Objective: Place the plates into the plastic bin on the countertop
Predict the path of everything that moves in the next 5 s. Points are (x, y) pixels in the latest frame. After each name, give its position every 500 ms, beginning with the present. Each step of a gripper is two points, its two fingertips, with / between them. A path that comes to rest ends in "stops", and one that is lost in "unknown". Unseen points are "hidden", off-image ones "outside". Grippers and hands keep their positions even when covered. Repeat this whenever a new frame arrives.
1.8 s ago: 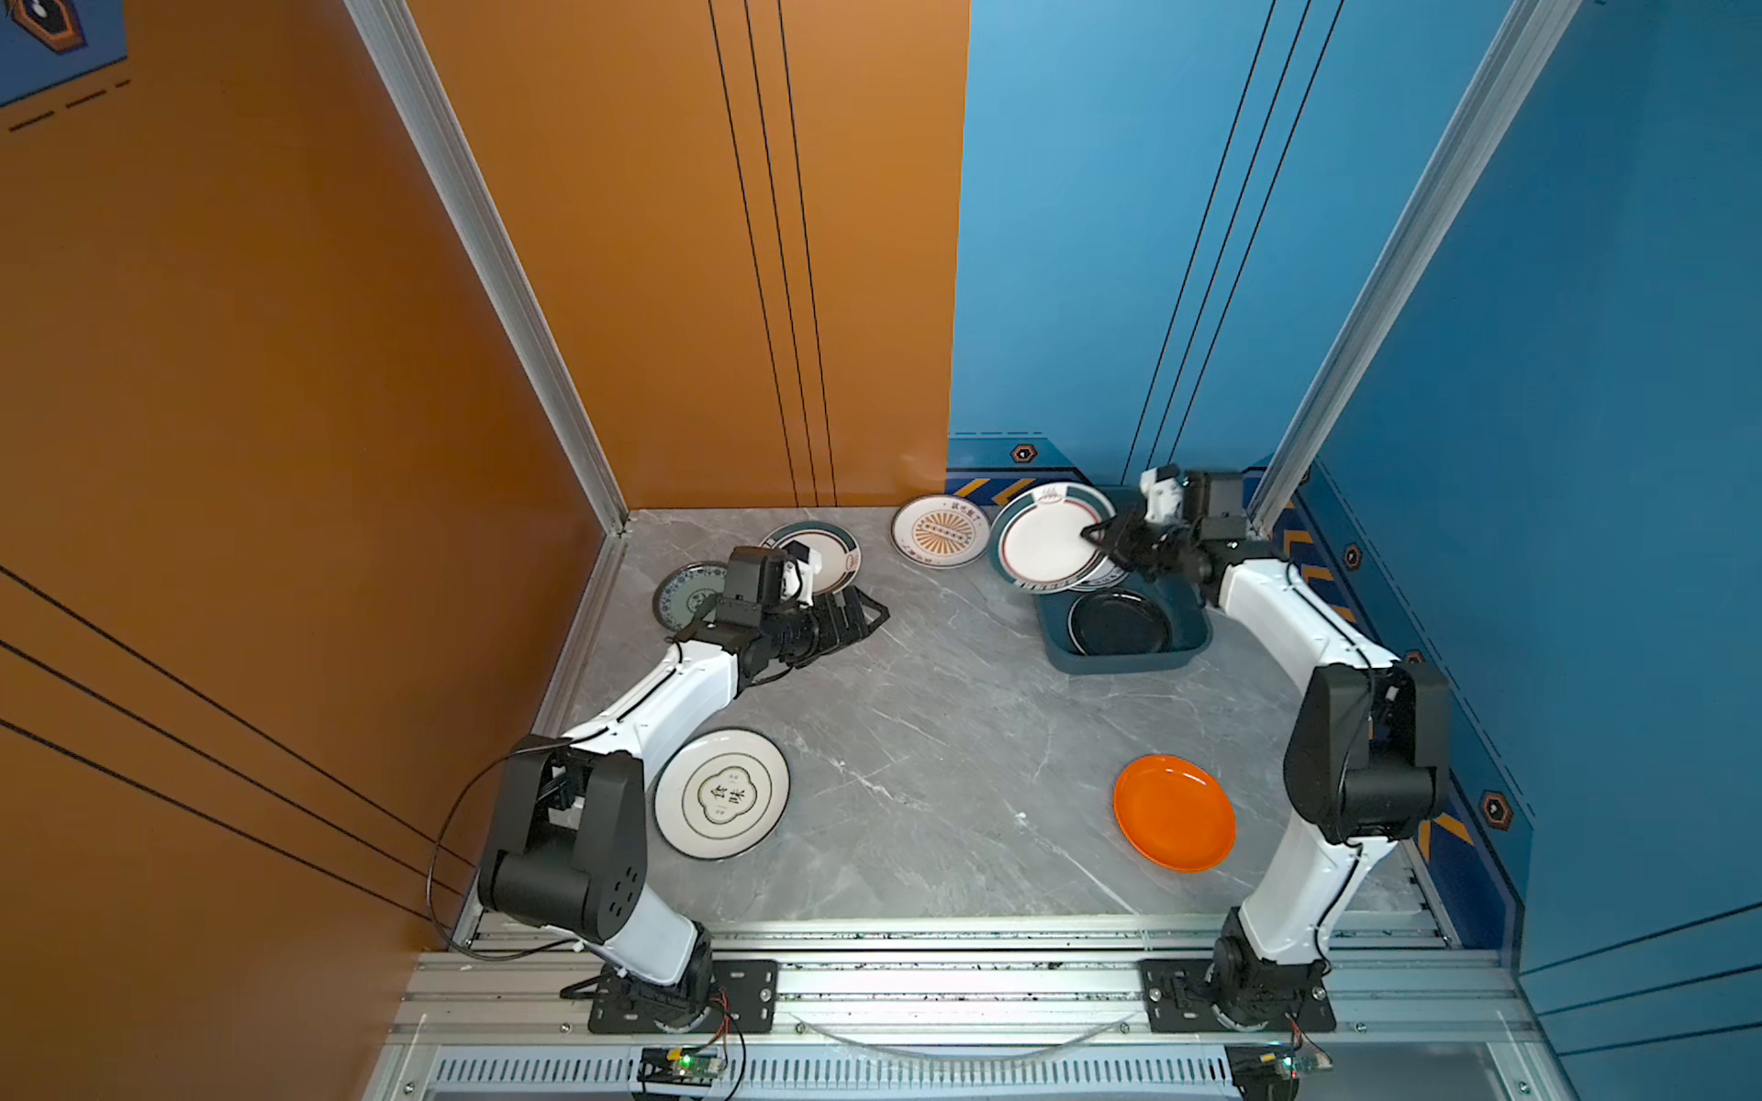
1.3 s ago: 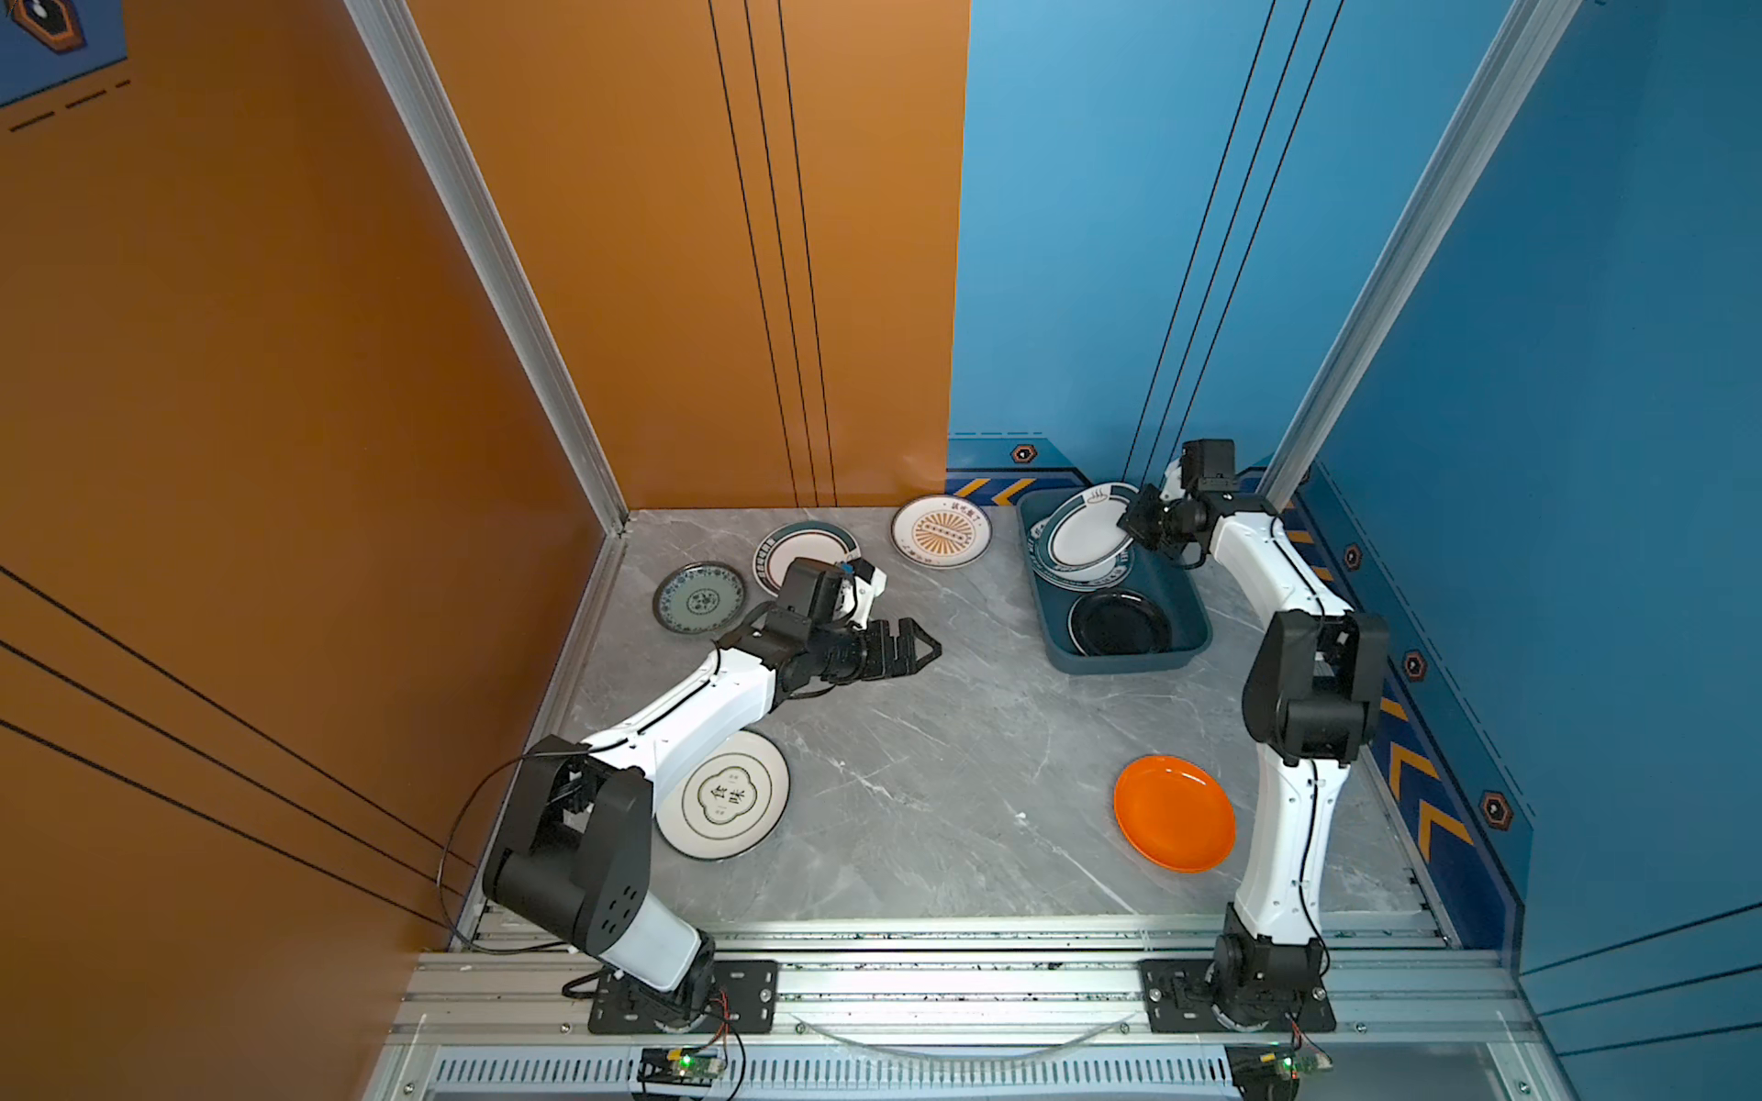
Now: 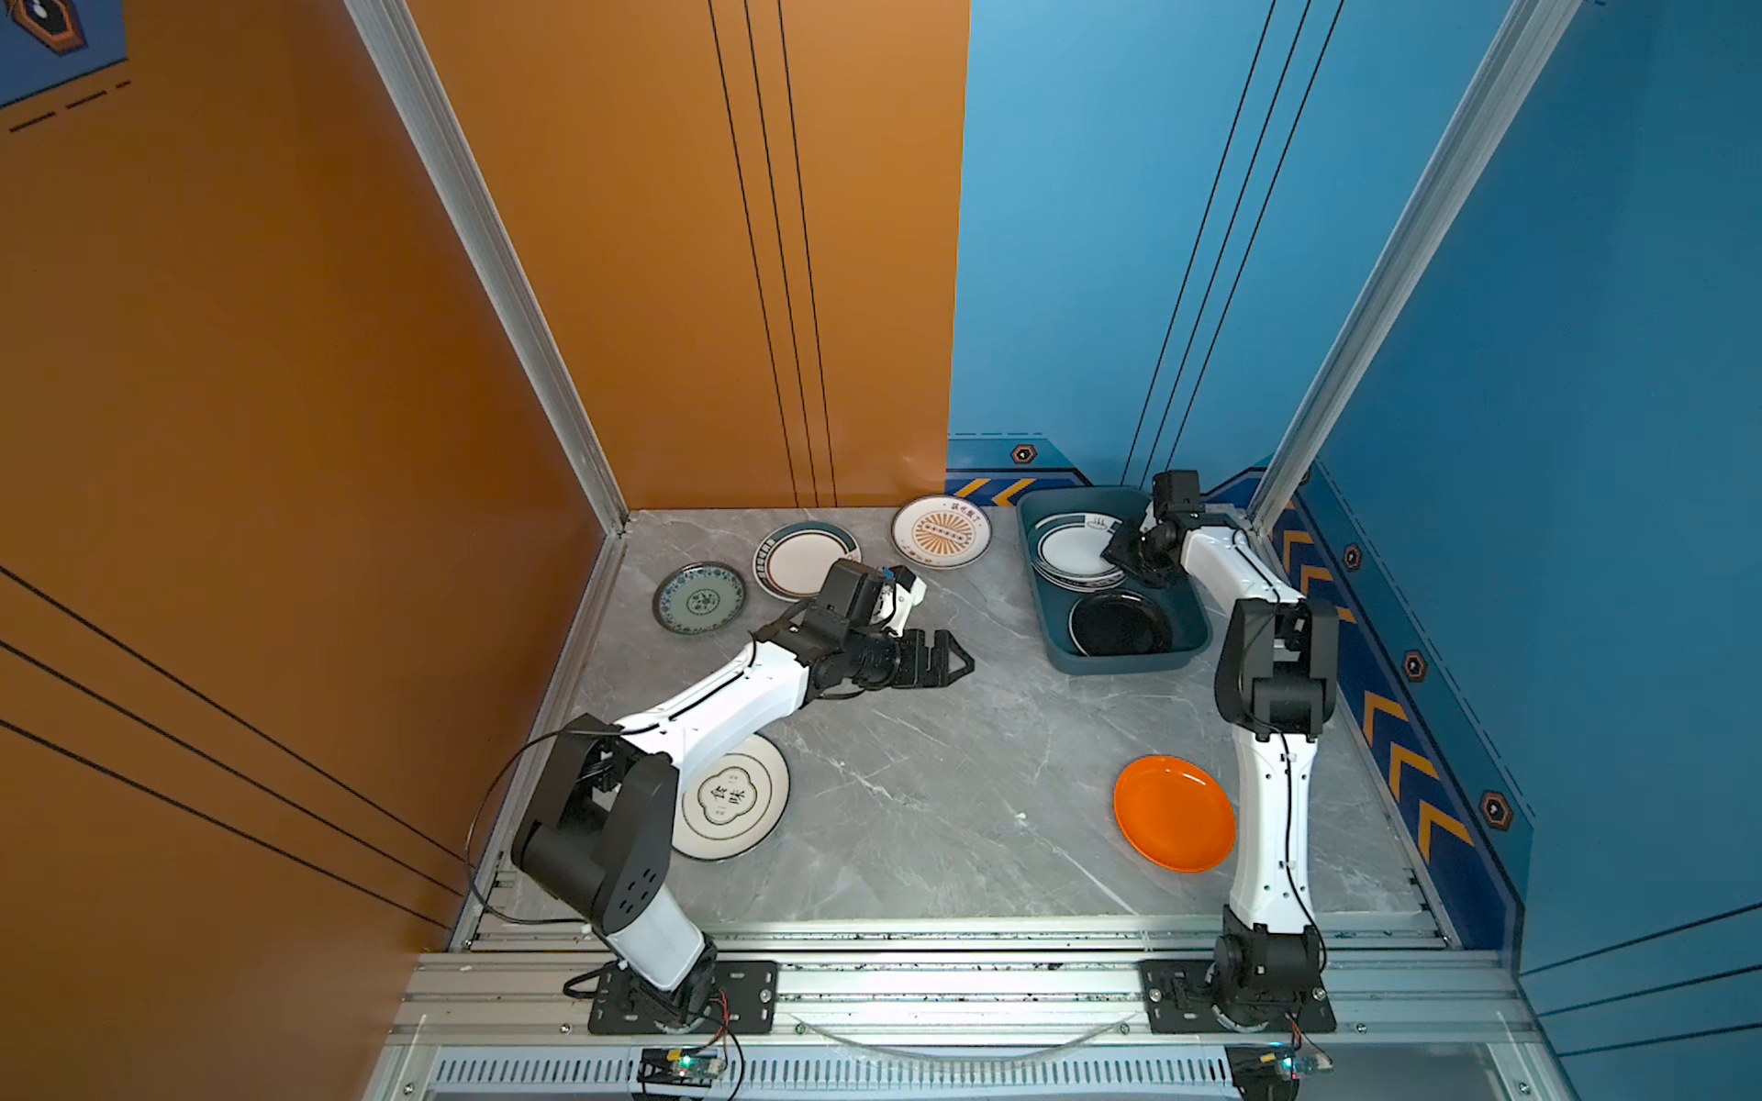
orange plate: (1173, 812) (1173, 812) (1173, 812) (1173, 812) (1174, 812) (1181, 822) (1142, 788) (1072, 720) (1027, 677) (1019, 671) (1006, 661)
robot's left gripper: (922, 671)/(973, 667) (964, 689)/(1018, 693) (1046, 743)/(1102, 759) (1090, 773)/(1128, 786) (1112, 797)/(1138, 805) (1127, 802)/(1136, 805) (1134, 797)/(1136, 797) (1020, 723)/(1022, 723) (965, 666)/(967, 666) (959, 662)/(962, 662) (952, 656)/(954, 655)
robot's right gripper: (1105, 554)/(1125, 569) (1124, 555)/(1156, 568) (1174, 530)/(1212, 545) (1203, 610)/(1241, 628) (1207, 612)/(1244, 631) (1205, 618)/(1241, 637) (1201, 625)/(1236, 644) (1137, 619)/(1168, 634) (1069, 638)/(1096, 648) (1046, 640)/(1070, 647) (1027, 650)/(1030, 651)

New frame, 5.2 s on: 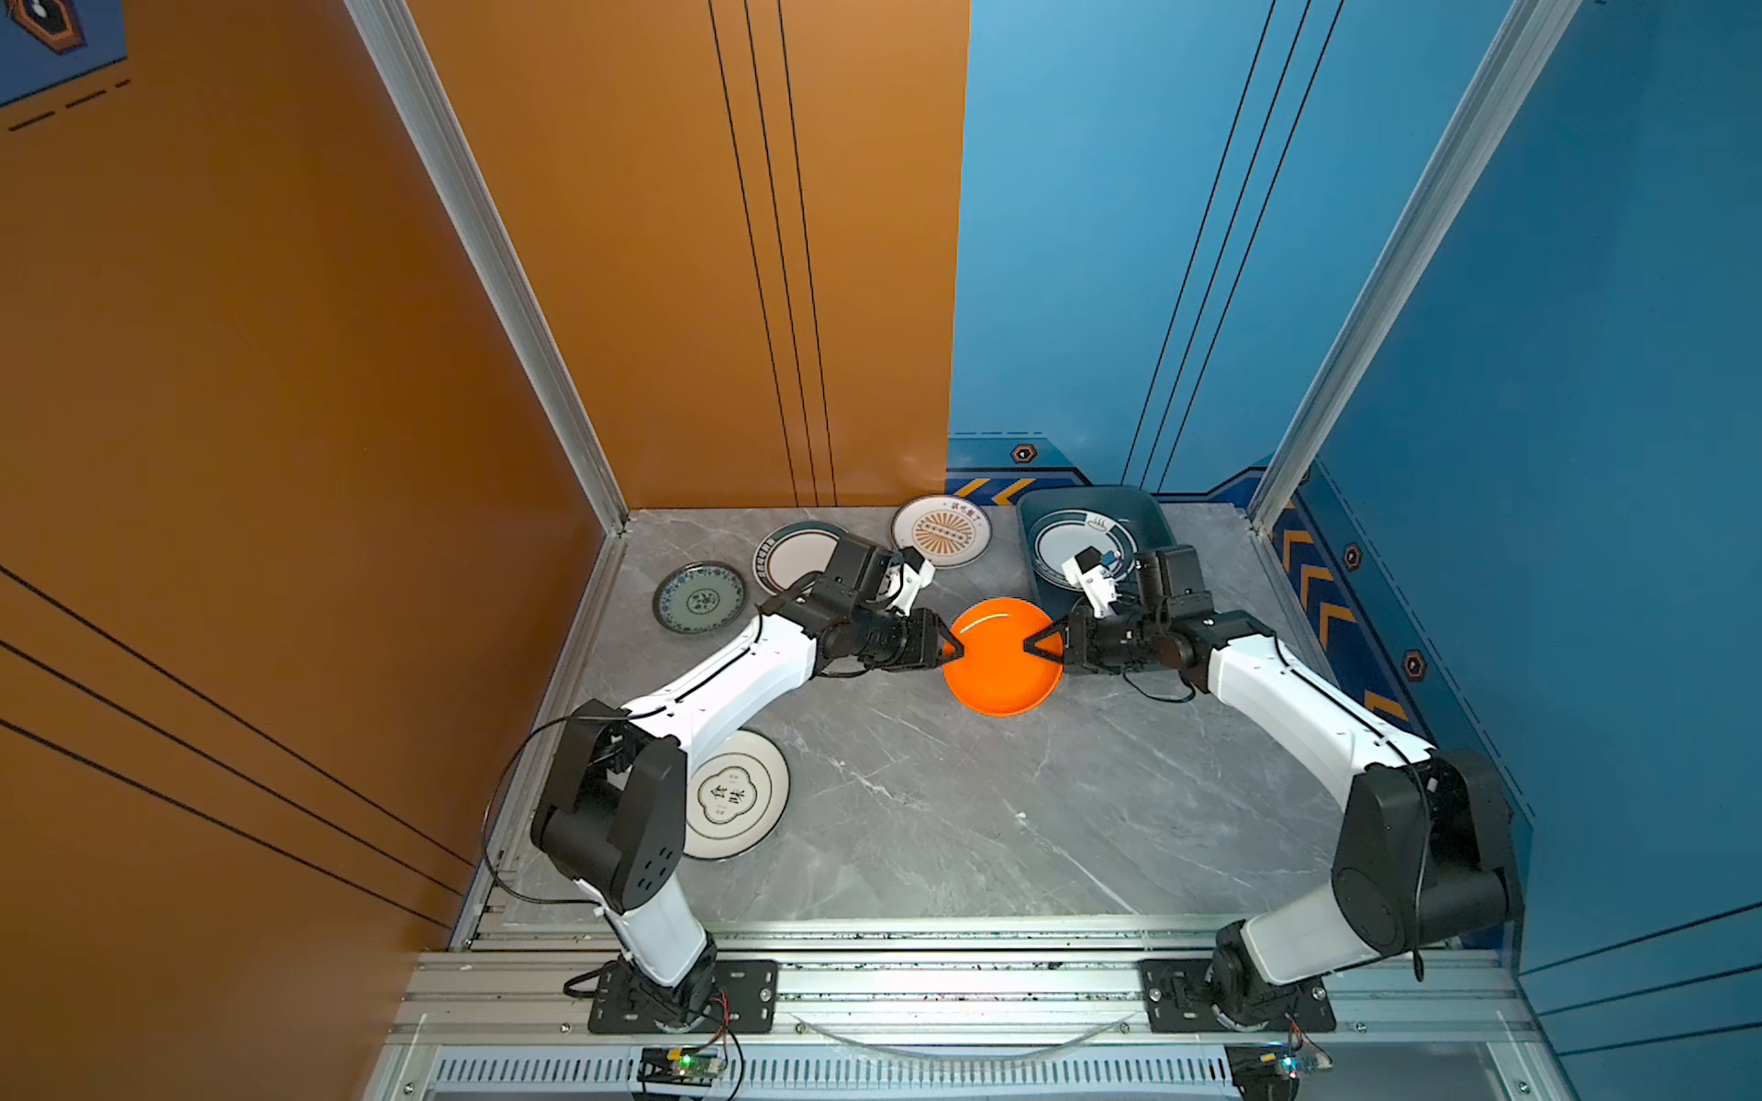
orange plate: (1002, 655) (1101, 534) (1110, 565) (1119, 597) (1126, 622) stops
robot's left gripper: (942, 654)/(963, 652) (829, 629)/(882, 612) (773, 636)/(824, 610) (759, 636)/(809, 607) (761, 635)/(810, 606) (717, 638)/(767, 603) (672, 657)/(717, 615) (638, 654)/(675, 610) (651, 629)/(674, 601) (670, 612)/(681, 599) (677, 603)/(679, 601)
robot's right gripper: (1027, 646)/(1029, 647) (1128, 535)/(1131, 538) (1147, 592)/(1151, 595) (1154, 616)/(1157, 618) (1156, 626)/(1175, 638) (1186, 600)/(1215, 612) (1171, 585)/(1202, 594) (1162, 589)/(1192, 597) (1152, 590)/(1182, 598) (1148, 594)/(1177, 602) (1133, 596)/(1162, 603)

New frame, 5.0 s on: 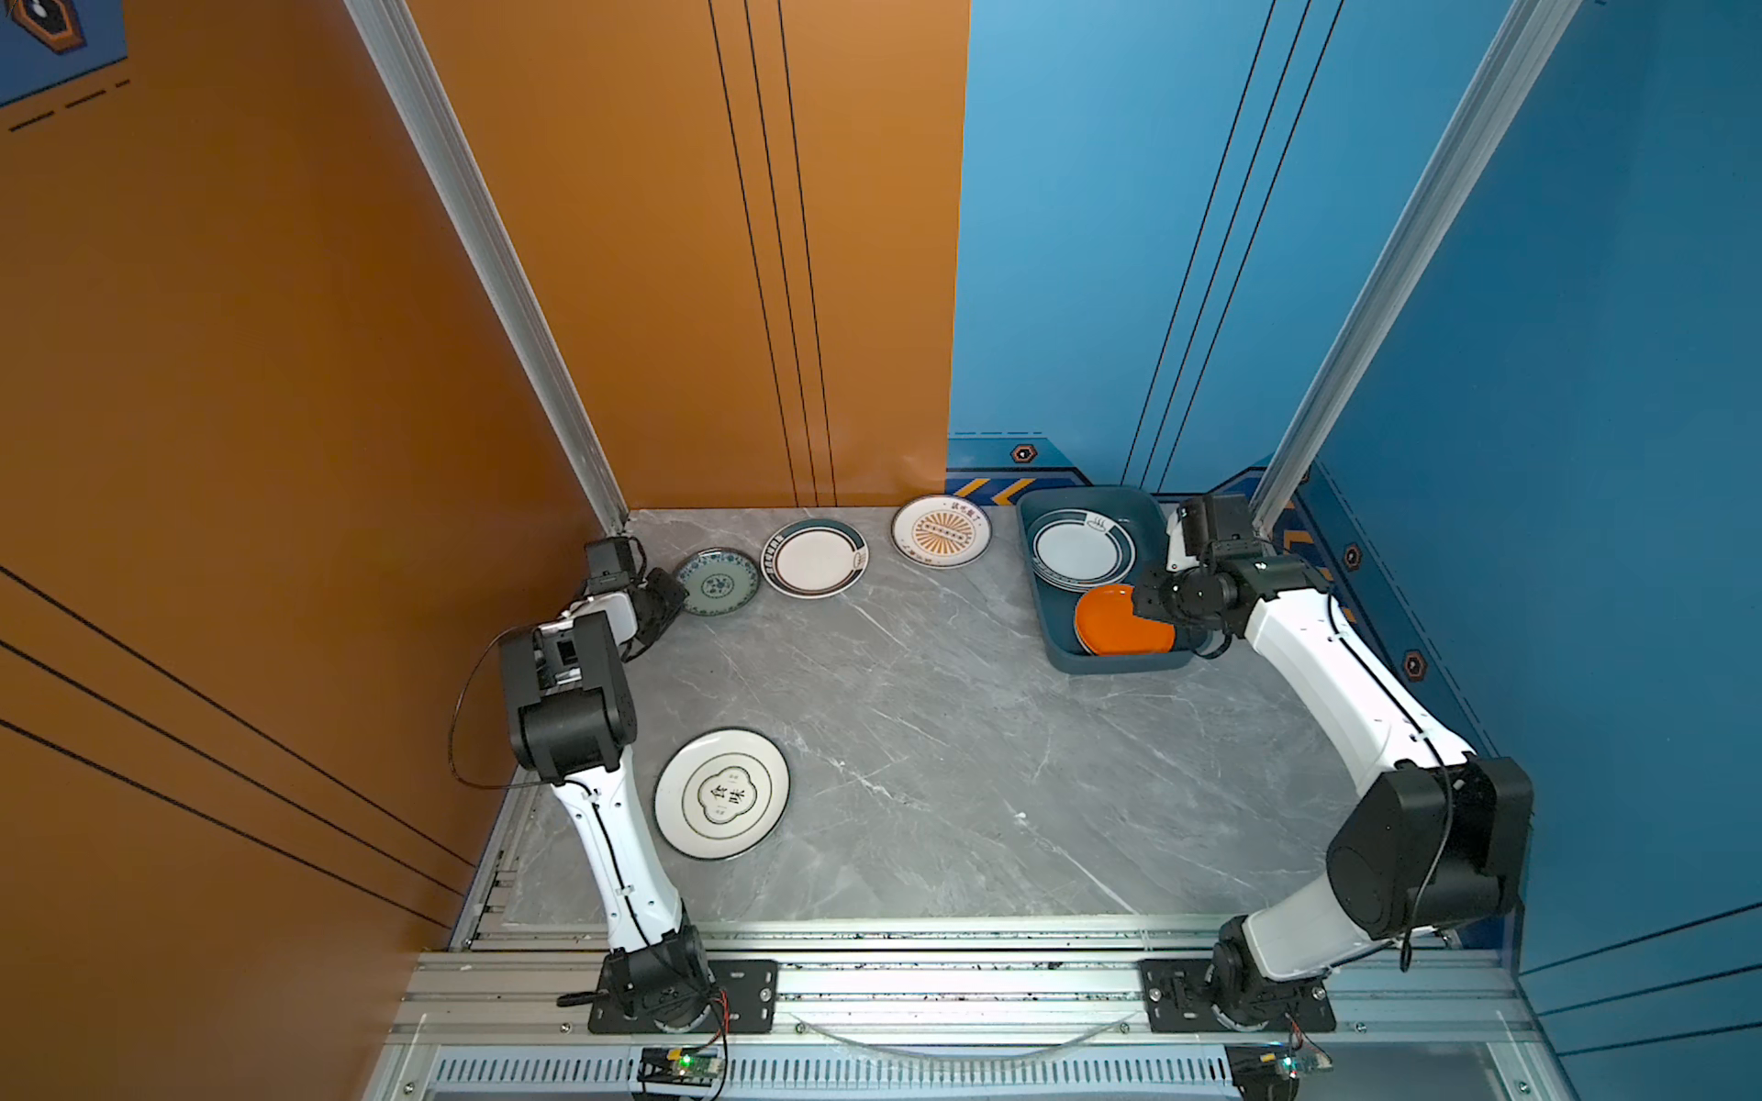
small teal patterned plate: (713, 581) (741, 622) (851, 635) (903, 628) (906, 628) (917, 622) (917, 620) (961, 603) (1060, 592) (1121, 606) (1132, 625)
robot's left gripper: (677, 603)/(679, 601) (699, 642)/(701, 639) (801, 636)/(804, 635) (853, 624)/(856, 623) (855, 626)/(858, 625) (865, 619)/(868, 618) (869, 624)/(872, 623) (854, 627)/(893, 612) (787, 621)/(840, 594) (781, 621)/(834, 593) (765, 627)/(815, 597)
robot's right gripper: (1133, 596)/(1162, 603) (1066, 608)/(1091, 614) (958, 609)/(975, 618) (933, 608)/(949, 618) (952, 593)/(975, 605) (942, 610)/(984, 628) (937, 621)/(943, 624) (954, 614)/(958, 615) (1134, 566)/(1138, 568) (1145, 615)/(1149, 618) (1154, 629)/(1172, 641)

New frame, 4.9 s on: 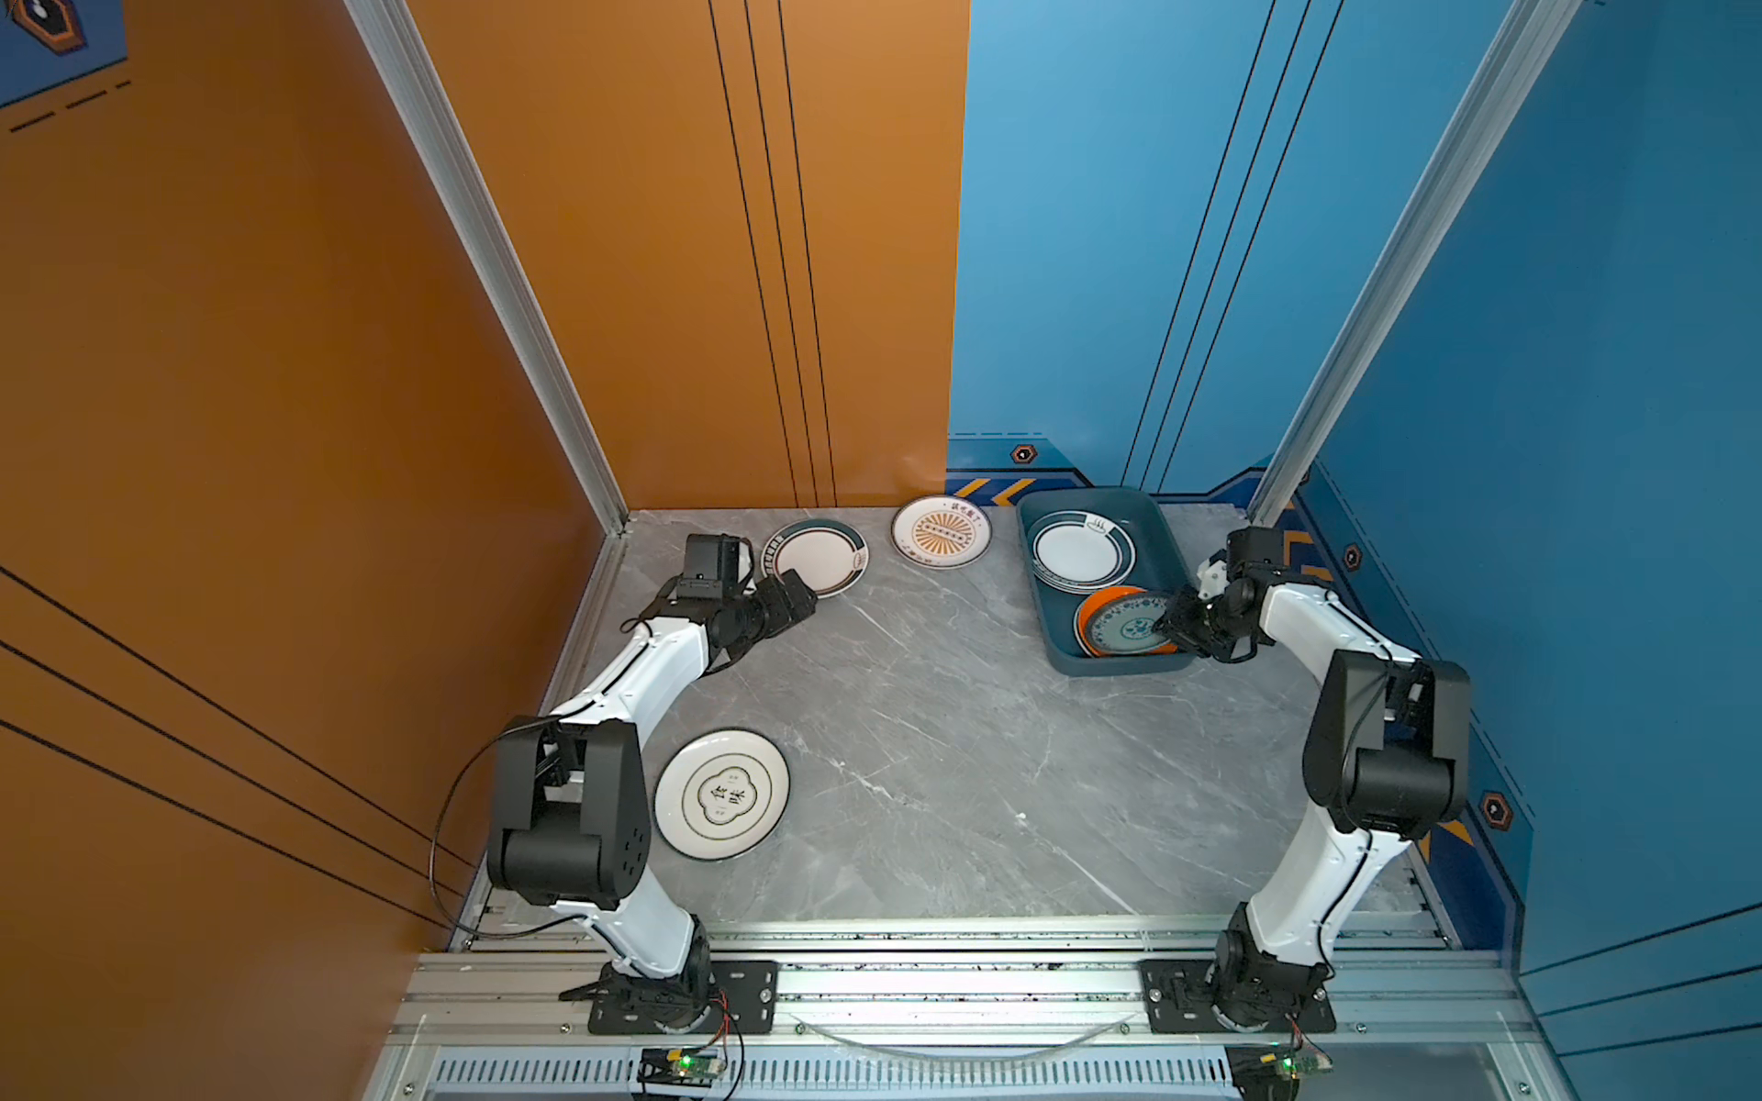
white plate with dark lettered rim: (815, 559) (815, 559) (815, 559) (815, 559) (815, 559) (831, 556) (837, 556) (848, 619) (875, 589) (913, 604) (934, 608)
robot's left gripper: (766, 628)/(816, 597) (762, 632)/(811, 601) (756, 605)/(804, 575) (740, 595)/(781, 560) (756, 575)/(788, 546) (787, 567)/(791, 563) (794, 567)/(795, 566) (801, 622)/(802, 620) (822, 593)/(823, 592) (866, 607)/(867, 606) (876, 611)/(878, 609)
robot's right gripper: (1153, 628)/(1167, 637) (1163, 620)/(1189, 636) (1172, 609)/(1203, 623) (1117, 583)/(1175, 608) (1095, 586)/(1152, 610) (1096, 587)/(1151, 610) (1089, 585)/(1144, 608) (985, 603)/(1028, 623) (936, 627)/(975, 648) (935, 615)/(963, 633) (951, 599)/(953, 601)

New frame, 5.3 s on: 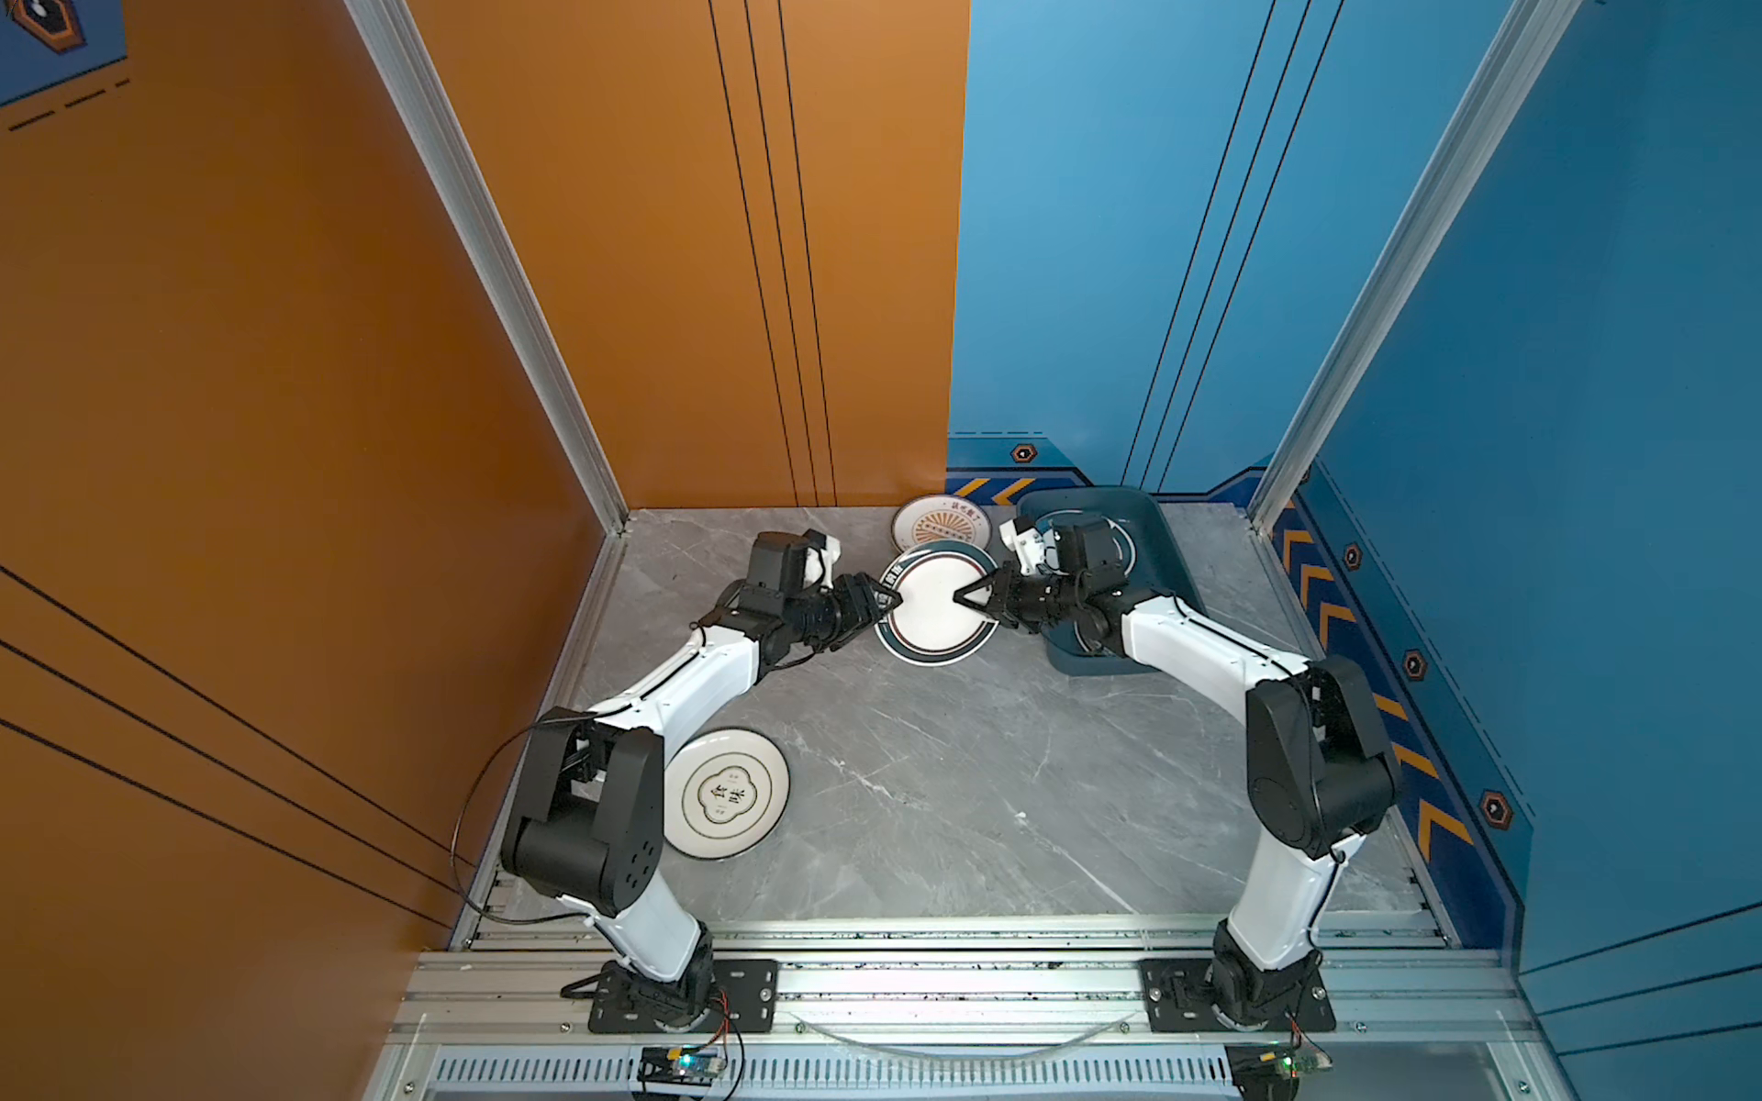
white plate with dark lettered rim: (939, 603) (1085, 493) (1092, 527) (1089, 536) (1083, 546) stops
white plate with orange sunburst: (942, 531) (942, 531) (942, 531) (942, 531) (942, 531) (942, 531) (944, 531) (951, 531) (939, 560) (914, 578) (952, 571)
robot's left gripper: (875, 618)/(901, 599) (869, 586)/(914, 562) (862, 562)/(906, 539) (880, 560)/(922, 536) (886, 556)/(919, 537) (890, 554)/(917, 536) (901, 549)/(916, 538) (911, 540)/(912, 539) (899, 562)/(901, 561) (852, 588)/(854, 587) (894, 568)/(896, 567)
robot's right gripper: (959, 597)/(962, 599) (1103, 496)/(1107, 499) (1115, 532)/(1119, 535) (1105, 534)/(1109, 537) (1092, 554)/(1112, 571) (1111, 557)/(1144, 572) (1131, 540)/(1167, 554) (1136, 574)/(1173, 588) (1108, 581)/(1144, 596) (1023, 570)/(1065, 595) (989, 575)/(1025, 601)

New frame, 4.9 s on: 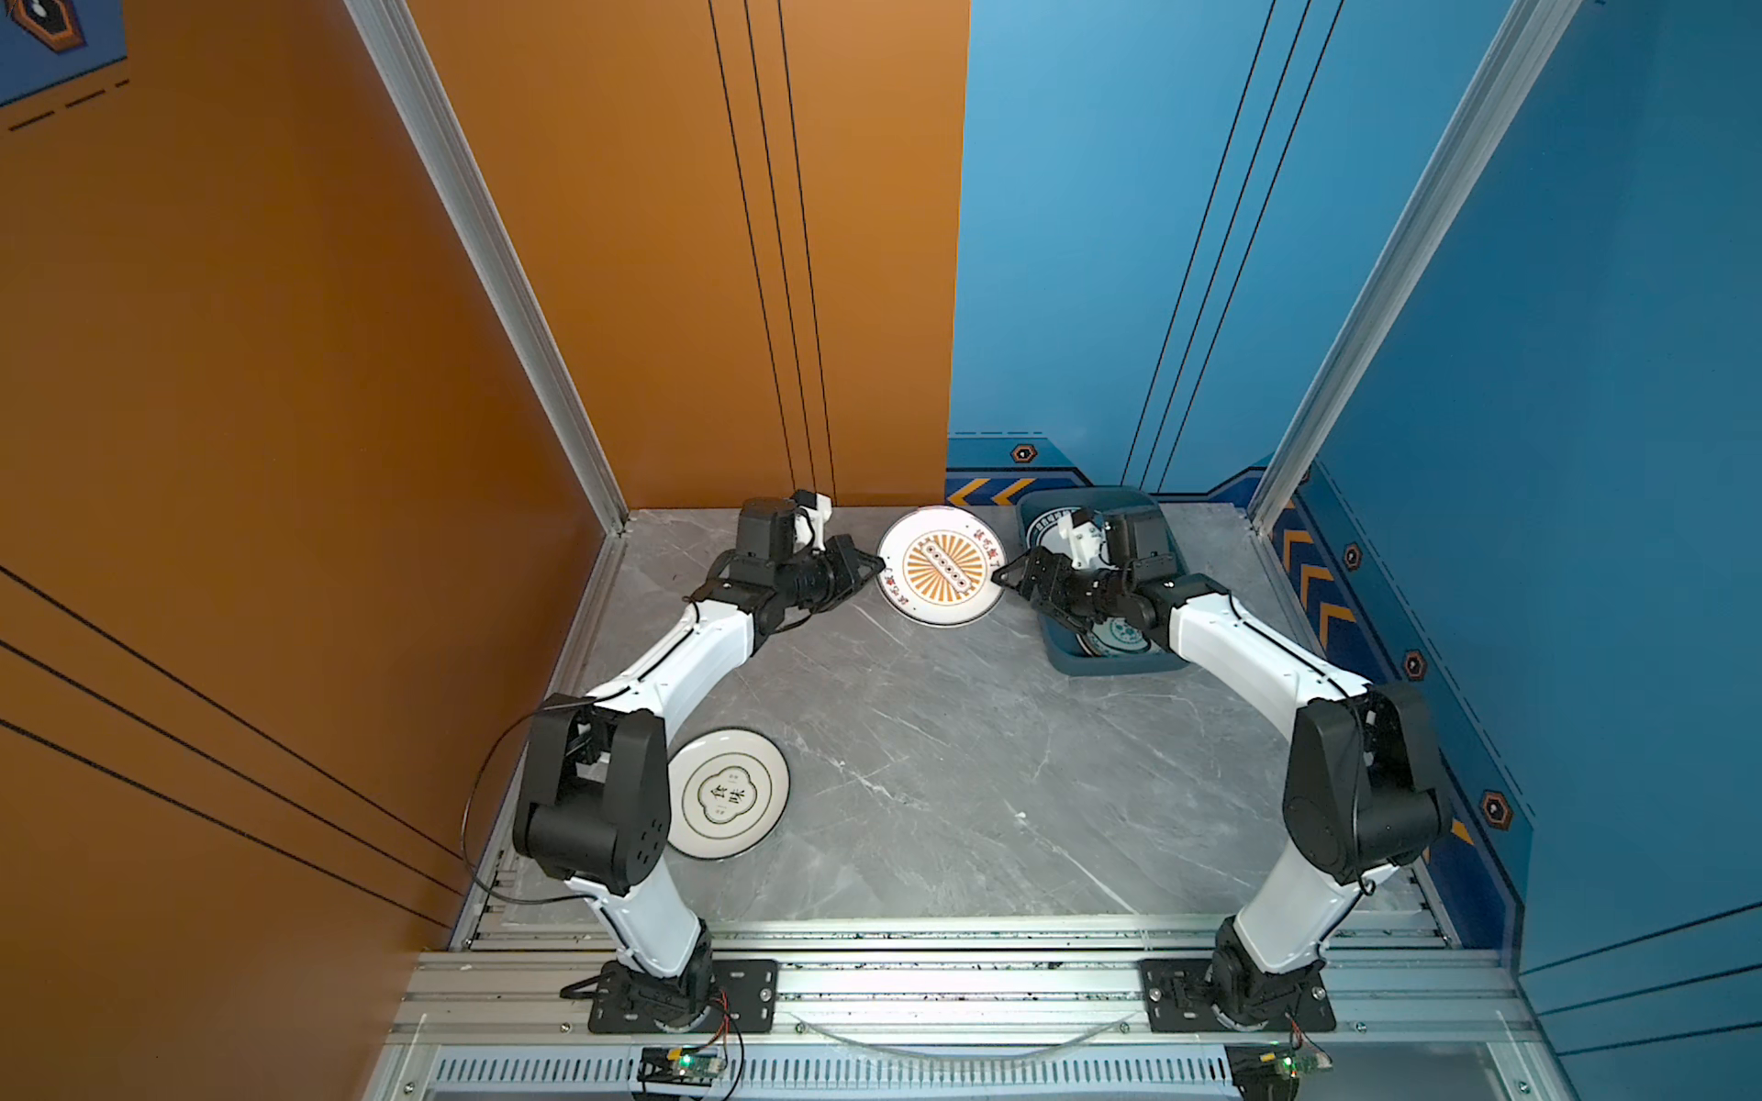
white plate with orange sunburst: (942, 564) (973, 585) (974, 588) (1056, 538) (1083, 543) stops
robot's left gripper: (883, 566)/(885, 565) (922, 584)/(924, 583) (915, 587)/(921, 583) (800, 611)/(860, 593) (675, 736)/(739, 700) (665, 754)/(727, 715) (668, 755)/(730, 716) (666, 749)/(728, 710) (657, 743)/(717, 701) stops
robot's right gripper: (994, 578)/(1031, 604) (989, 578)/(1007, 594) (999, 573)/(1001, 575) (1075, 535)/(1078, 538) (1106, 540)/(1109, 544) (1094, 539)/(1108, 556) (1111, 540)/(1144, 557) (1091, 529)/(1133, 535) (892, 738)/(920, 740) (822, 775)/(843, 784) (779, 782)/(799, 790)

